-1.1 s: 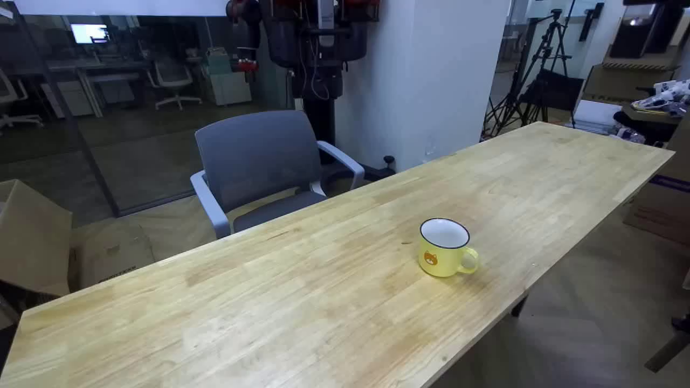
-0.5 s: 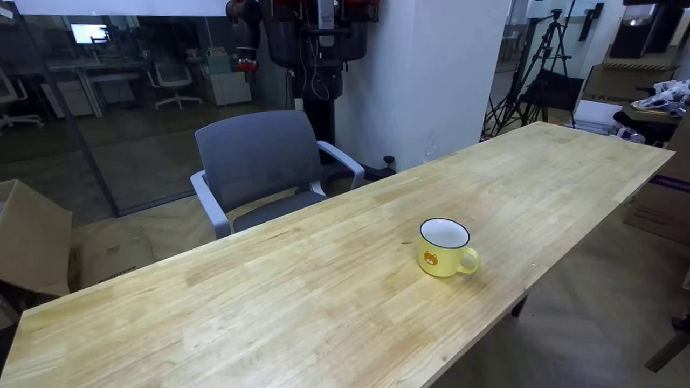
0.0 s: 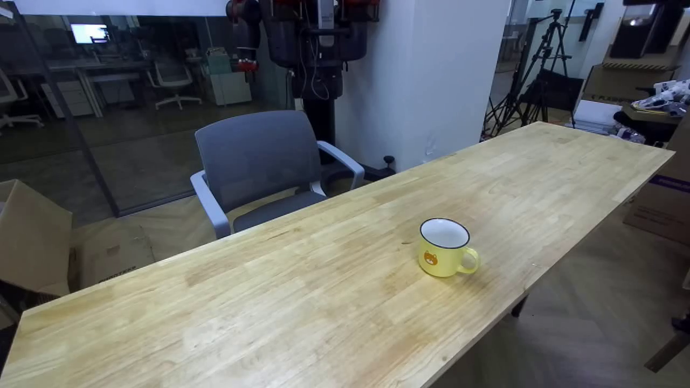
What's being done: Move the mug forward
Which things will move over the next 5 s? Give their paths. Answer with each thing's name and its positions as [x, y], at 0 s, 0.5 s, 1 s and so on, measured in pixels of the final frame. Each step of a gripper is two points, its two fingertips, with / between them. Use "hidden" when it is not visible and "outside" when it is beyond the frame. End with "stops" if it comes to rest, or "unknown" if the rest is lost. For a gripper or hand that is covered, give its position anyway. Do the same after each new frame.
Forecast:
gripper: [649, 50]/[626, 55] [611, 61]/[580, 67] [549, 88]/[514, 100] [537, 93]/[506, 106] [510, 147]/[489, 164] [503, 155]/[482, 172] [477, 176]/[453, 189] [468, 191]/[444, 204] [465, 203]/[443, 219] [472, 215]/[451, 233] [474, 226]/[460, 239]

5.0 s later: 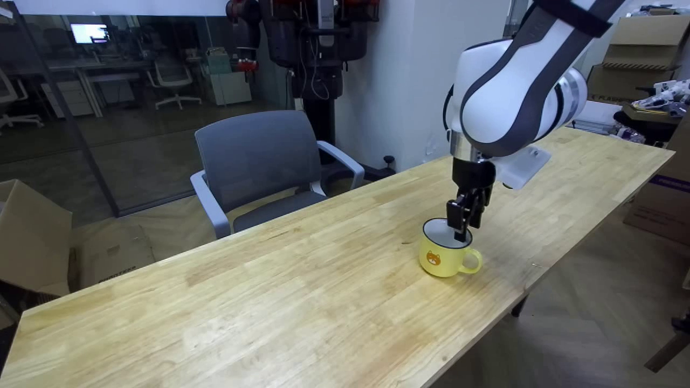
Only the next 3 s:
yellow mug with bear print: [447, 248] [457, 252] [456, 254] [451, 251] [432, 232] [424, 218] [415, 208]
gripper: [474, 226]/[460, 239] [467, 233]/[463, 237] [464, 234]/[461, 237] [461, 231]/[458, 234] [446, 217]/[443, 218] [443, 210]/[440, 209] [435, 203]/[432, 202]

